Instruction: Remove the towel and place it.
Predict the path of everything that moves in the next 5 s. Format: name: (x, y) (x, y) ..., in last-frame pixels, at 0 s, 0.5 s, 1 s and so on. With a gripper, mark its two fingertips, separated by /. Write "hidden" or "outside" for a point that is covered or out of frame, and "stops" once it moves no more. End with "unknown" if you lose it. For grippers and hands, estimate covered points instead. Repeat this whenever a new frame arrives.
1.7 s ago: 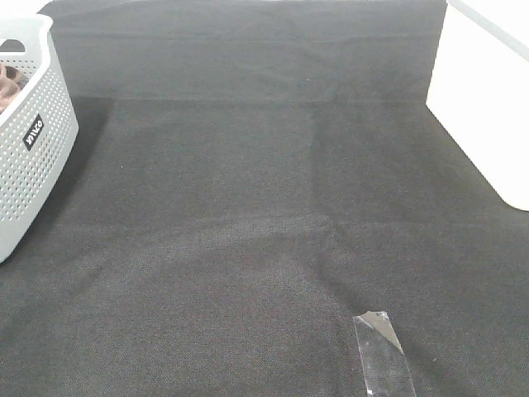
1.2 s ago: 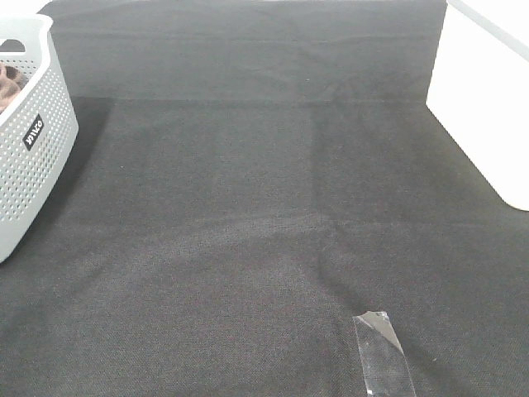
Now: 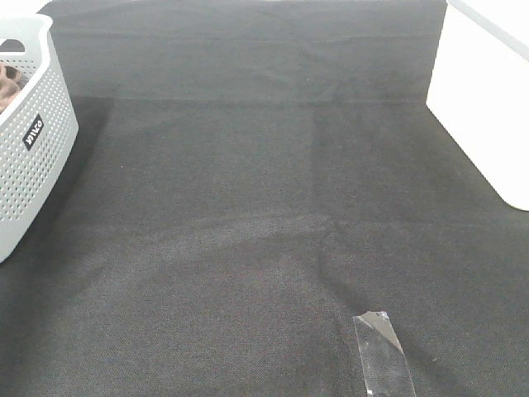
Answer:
brown towel: (7, 86) (7, 86) (7, 86) (7, 86) (7, 86) (7, 86) (7, 86) (7, 86) (9, 73) (11, 58) (30, 46)

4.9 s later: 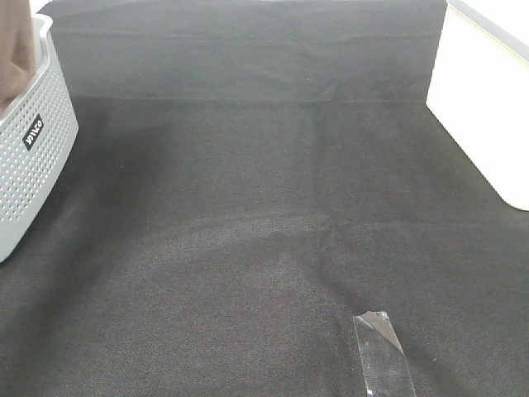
brown towel: (12, 48) (79, 42) (139, 53) (158, 56) (159, 56) (160, 56) (163, 58) (165, 59) (174, 64) (186, 71) (259, 74)
right gripper: outside (519, 176)/(527, 161) (433, 153)/(474, 112) (354, 135)/(386, 95) (296, 130)/(321, 94) (243, 123)/(266, 93) (245, 115)/(258, 96) (247, 106)/(251, 100) outside outside outside

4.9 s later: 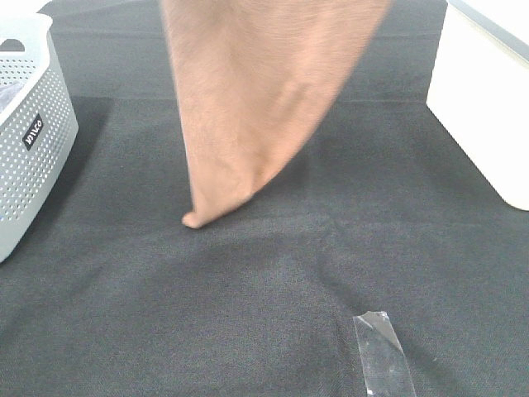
brown towel: (260, 74) (247, 71) (253, 54) (259, 37) (259, 40) (259, 42) (256, 49) (253, 59) (272, 63) (304, 65) (310, 96)

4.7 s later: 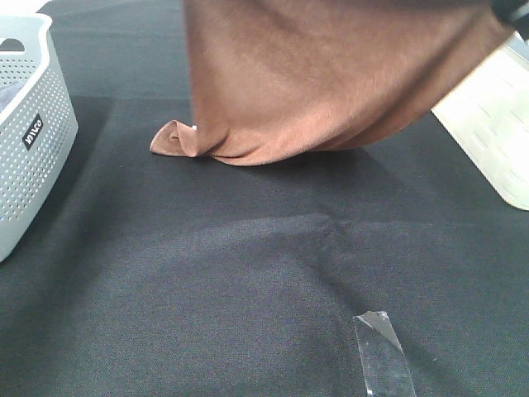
brown towel: (318, 66) (303, 121) (287, 176) (280, 215) (273, 252) (267, 289) (269, 292) (270, 287) stops
left gripper: outside outside (45, 99)/(45, 91) outside outside outside outside outside outside (128, 227)/(128, 198) outside
right gripper: (496, 13)/(493, 7) outside outside outside outside outside outside outside outside (463, 199)/(505, 128) (402, 83)/(446, 61)

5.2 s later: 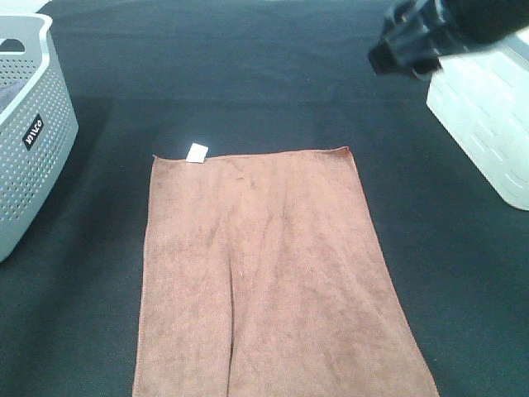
left gripper: outside outside (105, 46)/(156, 41) (134, 129)/(179, 122) (138, 156)/(183, 150) (144, 165)/(187, 157) (149, 167)/(191, 159) (149, 168)/(191, 161) (150, 167)/(192, 163) (154, 166)/(198, 168) (165, 172)/(187, 175)
right gripper: (372, 63)/(405, 63) (377, 12)/(420, 10) (365, 48)/(394, 50) (357, 108)/(387, 106) (347, 143)/(370, 142) (336, 150)/(357, 150) (331, 153)/(352, 151) (338, 161)/(357, 158) (334, 158)/(353, 156) (331, 160)/(351, 157) (336, 160)/(348, 157)

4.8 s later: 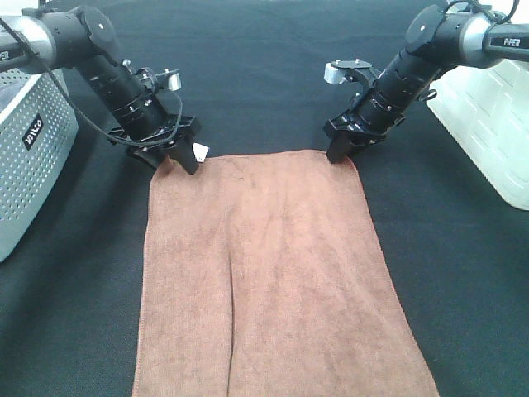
brown towel: (271, 285) (271, 284) (273, 275) (275, 260) (275, 246) (275, 243) (277, 243) (277, 252) stops
left gripper: (160, 168)/(193, 173) (173, 176)/(178, 175) (172, 154)/(177, 152) (175, 112)/(180, 110) (176, 88)/(182, 84) (180, 89)/(187, 84) (182, 92)/(188, 87) (176, 99)/(184, 94) (170, 101)/(177, 98) (162, 77)/(170, 76) (98, 71)/(139, 71)
right gripper: (331, 161)/(348, 157) (342, 157)/(347, 155) (344, 136)/(349, 133) (348, 100)/(353, 98) (348, 83)/(354, 82) (347, 89)/(352, 87) (351, 89)/(356, 87) (348, 95)/(355, 93) (345, 101)/(354, 101) (342, 73)/(356, 71) (367, 53)/(398, 50)

